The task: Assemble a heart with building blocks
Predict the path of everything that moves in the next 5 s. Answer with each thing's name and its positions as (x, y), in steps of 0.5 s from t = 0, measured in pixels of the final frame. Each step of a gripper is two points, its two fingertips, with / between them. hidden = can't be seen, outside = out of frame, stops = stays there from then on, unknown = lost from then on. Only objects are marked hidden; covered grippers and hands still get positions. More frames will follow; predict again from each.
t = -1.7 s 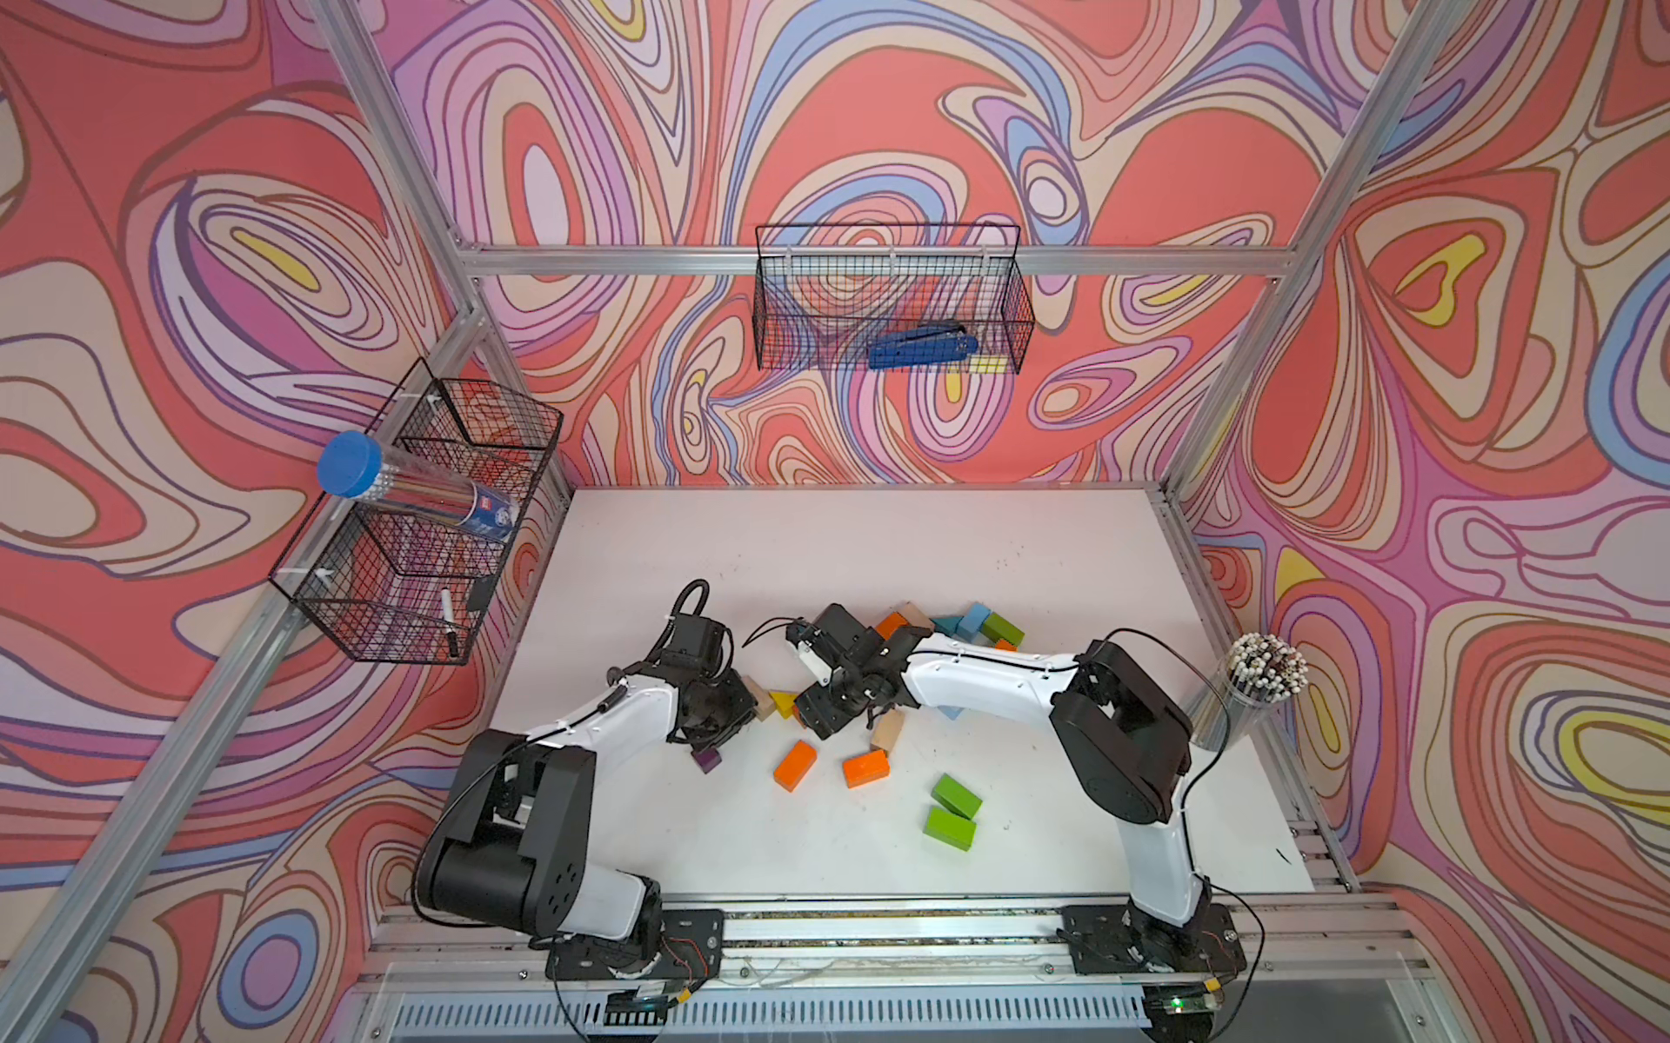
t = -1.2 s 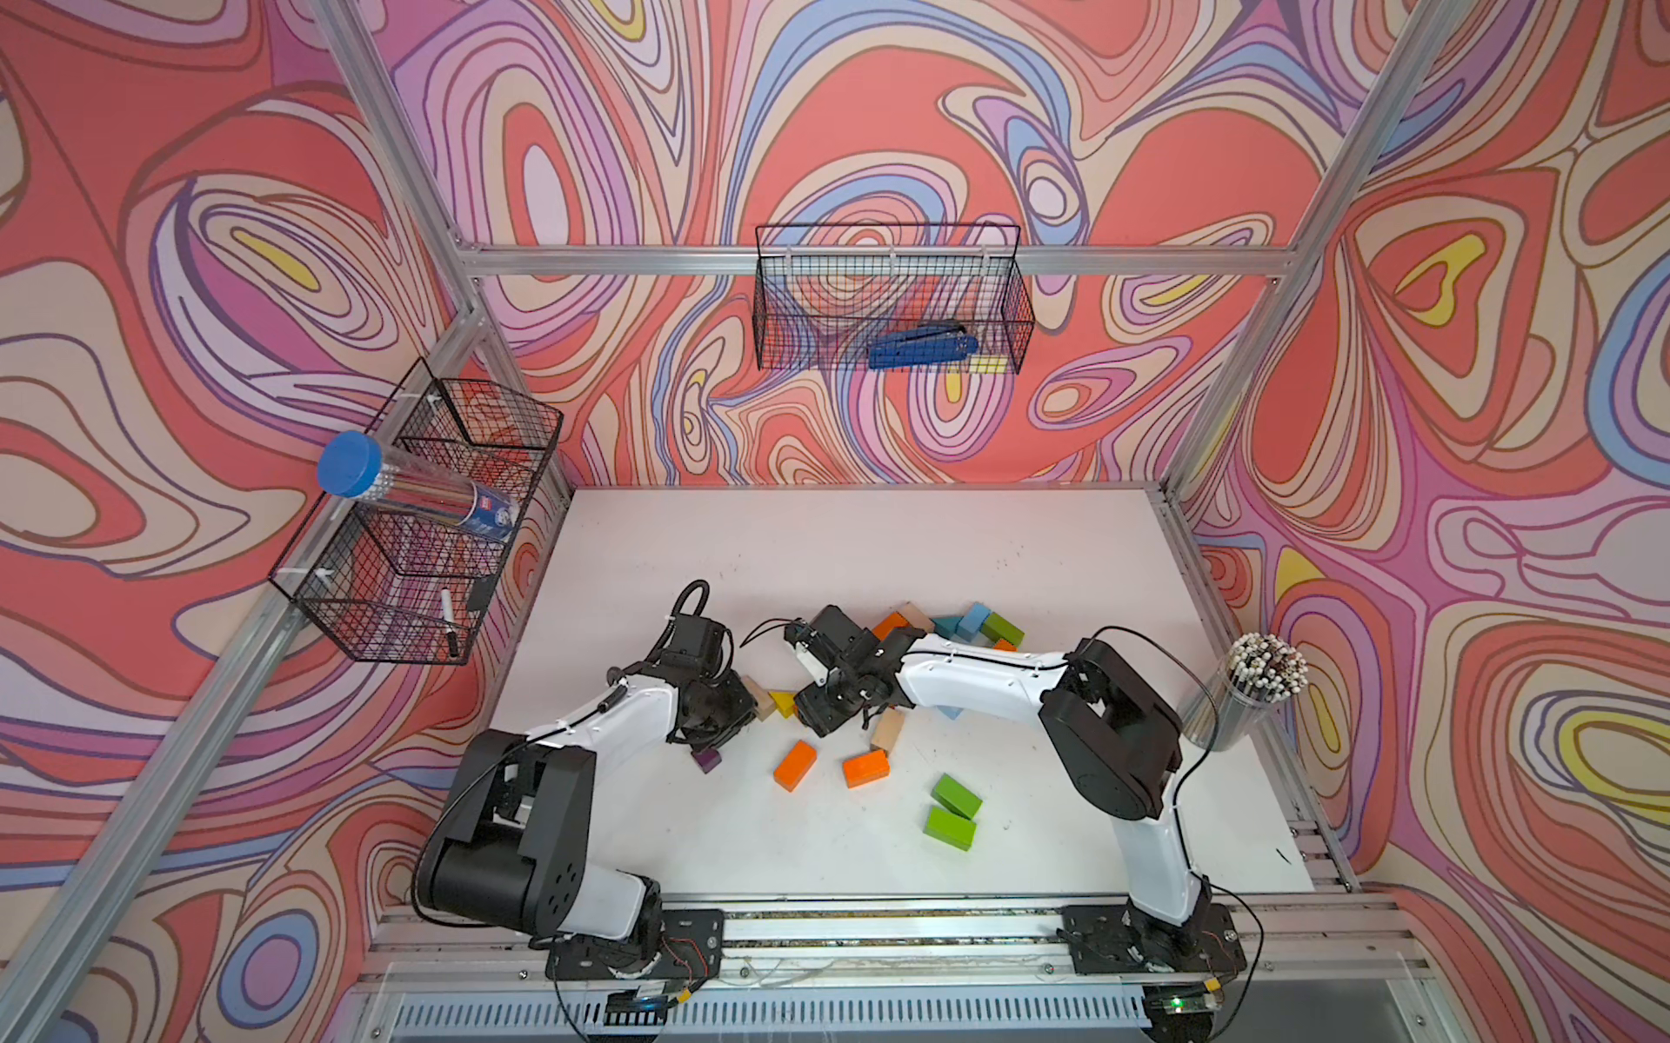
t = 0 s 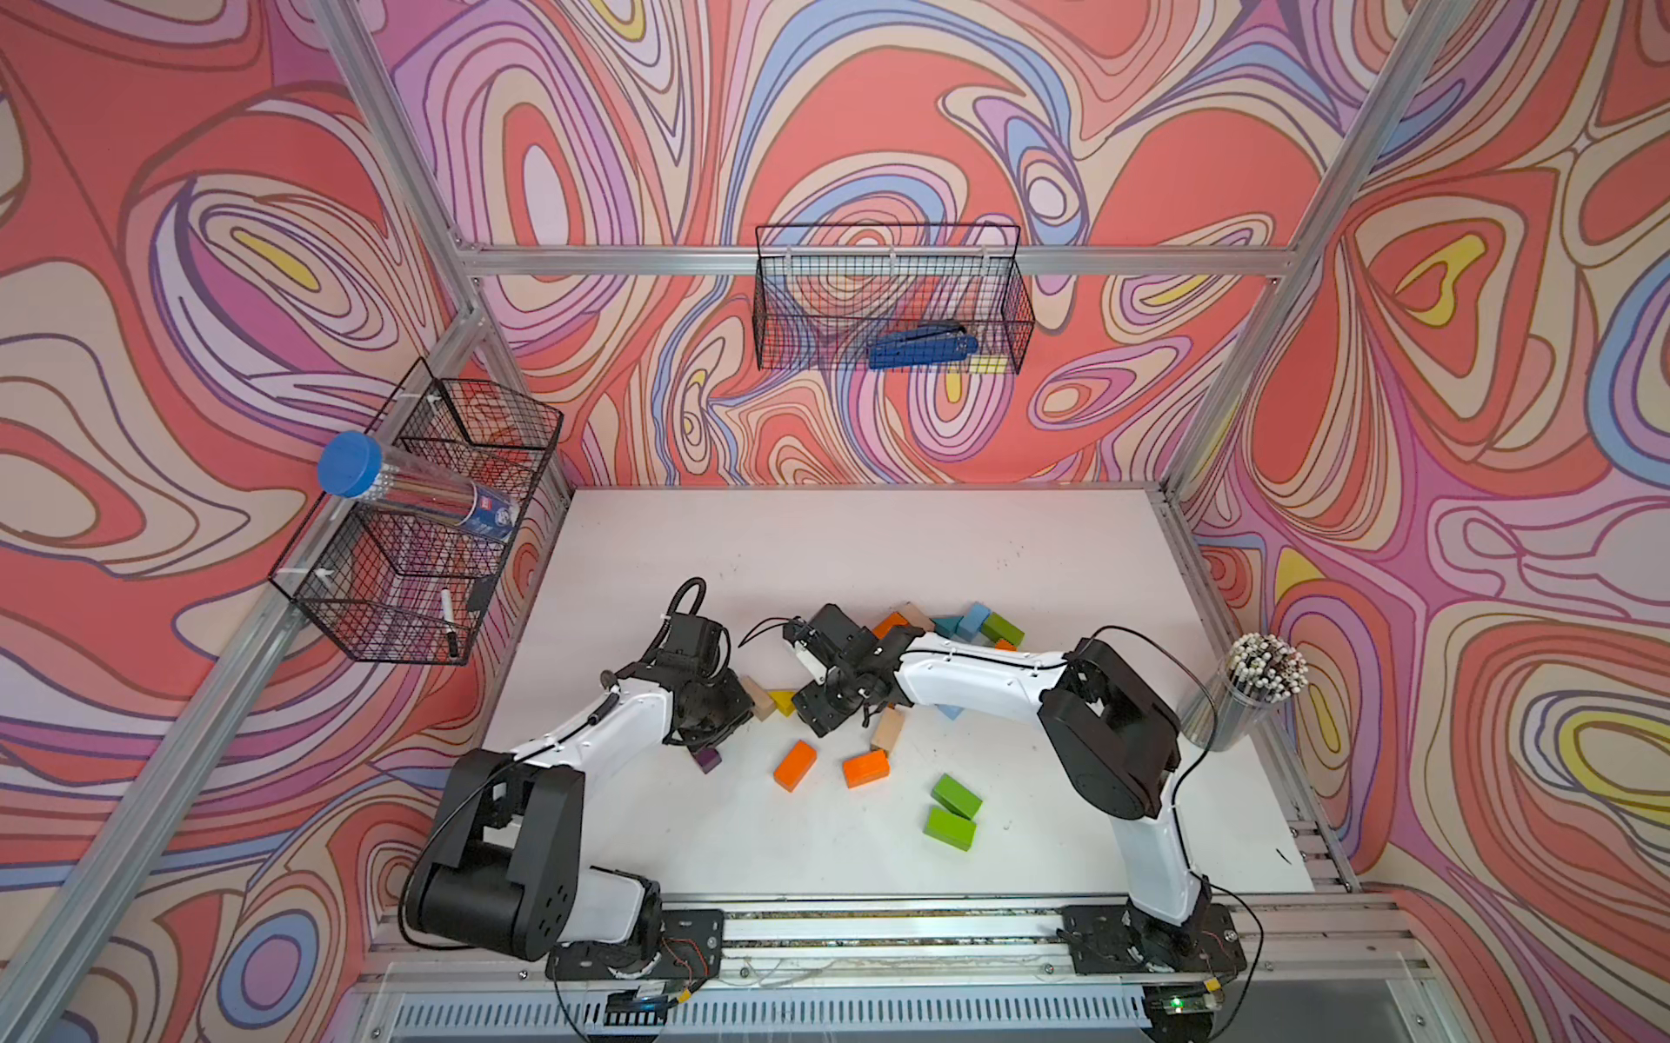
robot's left gripper: (734, 725)/(749, 713) (723, 694)/(751, 679) (716, 661)/(760, 657) (713, 668)/(769, 673) (710, 667)/(767, 671) (710, 667)/(767, 671) (709, 666)/(767, 671) (709, 666)/(766, 671) (709, 666)/(766, 671) (708, 666)/(766, 671) (726, 698)/(786, 706)
robot's right gripper: (802, 716)/(837, 688) (832, 695)/(864, 668) (857, 697)/(884, 673) (863, 707)/(886, 686) (868, 705)/(883, 693) (854, 724)/(869, 712) (846, 724)/(862, 712) (840, 720)/(856, 708) (838, 721)/(853, 708) (830, 725)/(856, 704) (837, 728)/(873, 700)

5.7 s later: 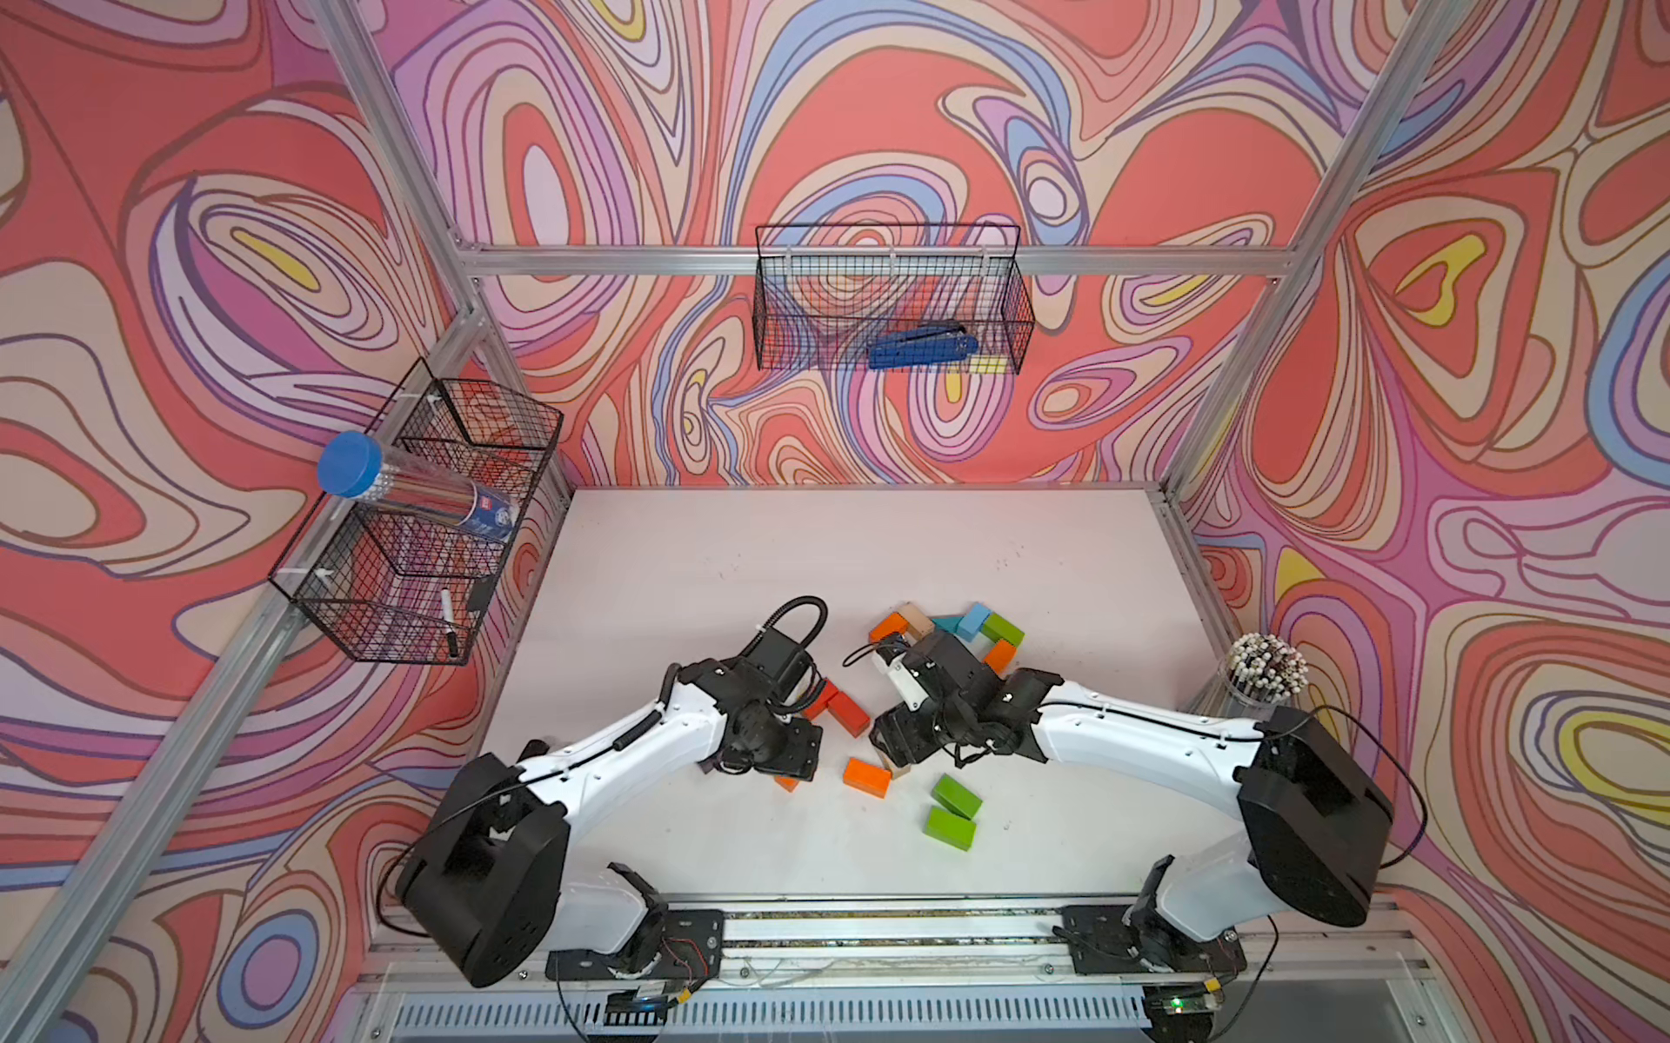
orange rectangular block: (793, 767) (780, 764) (741, 751) (725, 748) (725, 743) hidden hidden hidden hidden hidden hidden
robot's left gripper: (764, 758)/(814, 765) (773, 758)/(791, 761) (730, 744)/(750, 746) (716, 743)/(735, 743) (702, 743)/(744, 739) (711, 784)/(745, 774) (720, 772)/(738, 764) (709, 765)/(723, 757) (701, 759)/(726, 748) (702, 749)/(725, 740) (704, 740)/(728, 731)

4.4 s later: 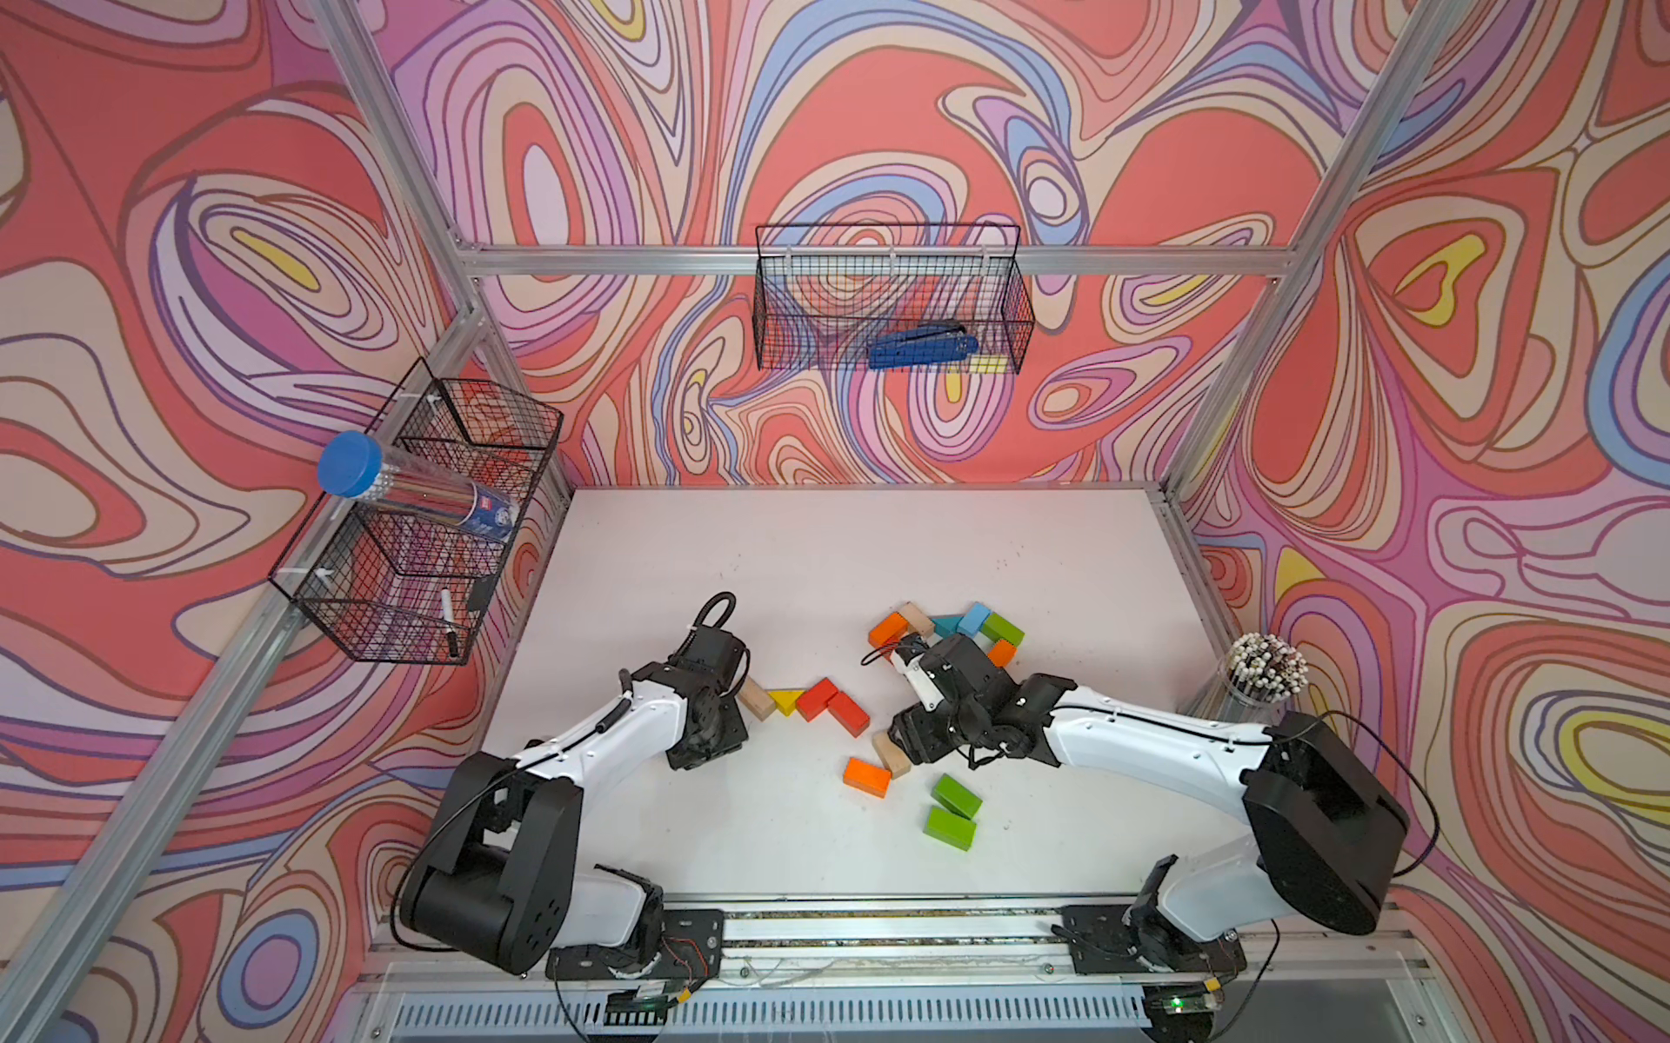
robot's left gripper: (703, 751)/(725, 741) (704, 742)/(728, 733) (708, 731)/(732, 722) (709, 729)/(733, 721) (709, 725)/(734, 716) (719, 704)/(751, 696) (708, 679)/(745, 679) (704, 678)/(743, 679) (670, 685)/(713, 674) (666, 688)/(700, 674) (668, 701)/(701, 688)
robot's right gripper: (891, 735)/(925, 716) (891, 735)/(925, 716) (892, 735)/(926, 715) (893, 734)/(927, 715) (901, 735)/(936, 717) (904, 750)/(938, 738) (876, 746)/(909, 736) (891, 748)/(911, 742) (872, 733)/(890, 724) (783, 744)/(800, 732) (750, 753)/(767, 741)

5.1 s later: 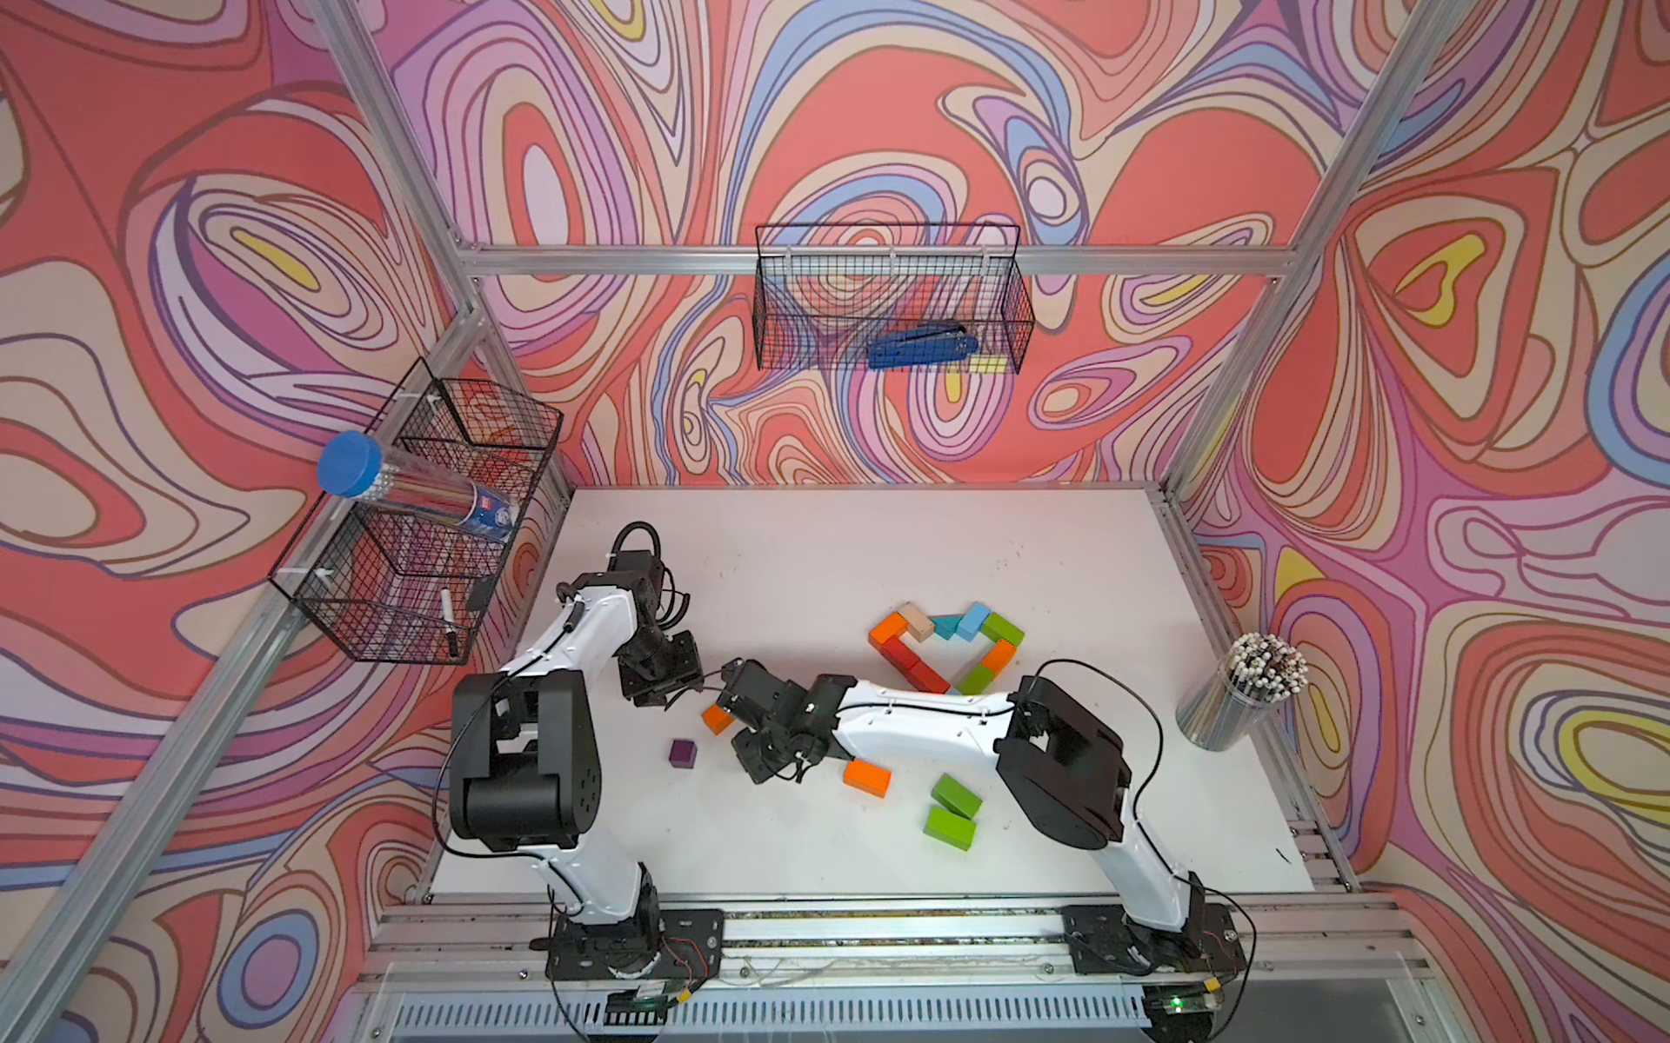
robot's right gripper: (747, 756)/(764, 744) (739, 765)/(772, 743) (776, 778)/(795, 762) (769, 779)/(784, 766) (758, 780)/(778, 762) (744, 769)/(766, 751) (745, 761)/(762, 747) (739, 755)/(756, 741) stops

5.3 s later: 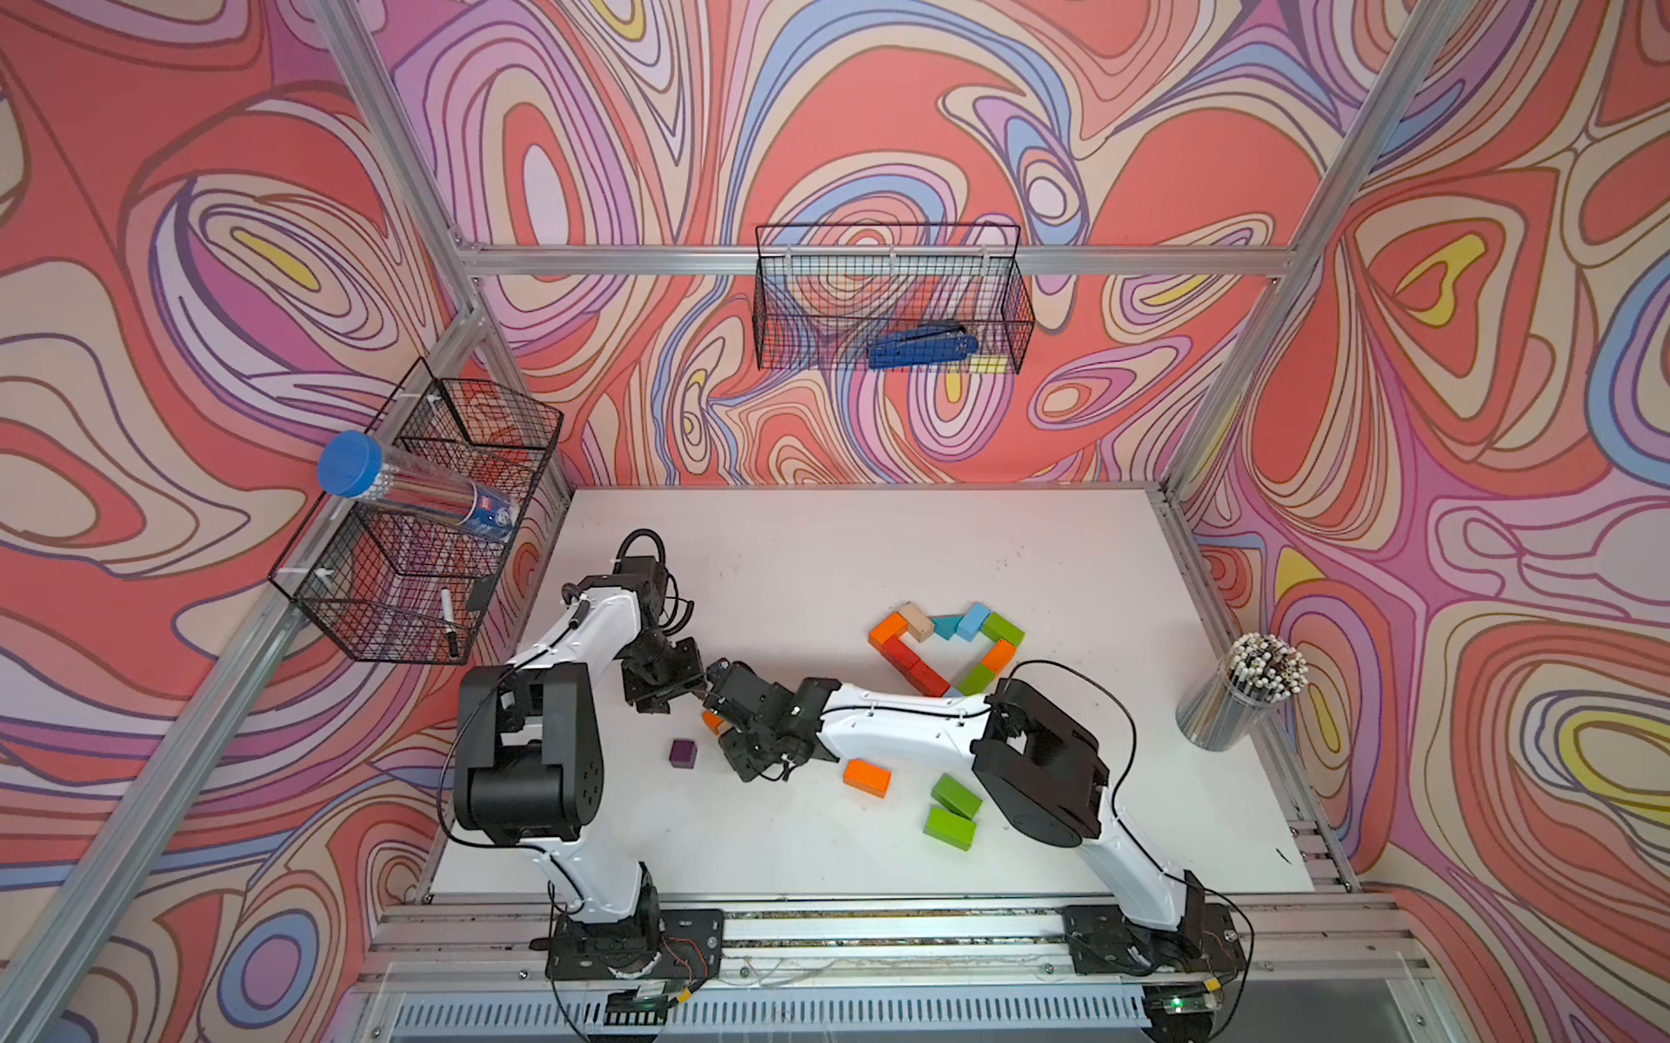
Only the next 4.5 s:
orange rectangular block: (866, 777) (866, 777) (866, 777) (850, 787) (833, 796) (826, 802) hidden hidden hidden hidden
robot's left gripper: (672, 710)/(705, 696) (670, 715)/(706, 700) (688, 701)/(725, 691) (708, 715)/(746, 706) (739, 746)/(778, 741) (772, 791)/(809, 795) (798, 785)/(835, 797) (808, 794)/(839, 808) (812, 791)/(830, 802) (817, 763)/(834, 774)
robot's right gripper: (730, 755)/(755, 736) (737, 767)/(769, 742) (807, 777)/(844, 743) (841, 800)/(889, 763) (808, 842)/(844, 812) (842, 796)/(885, 764) (880, 766)/(932, 729) (896, 754)/(948, 718) (909, 755)/(960, 717) (913, 776)/(956, 730)

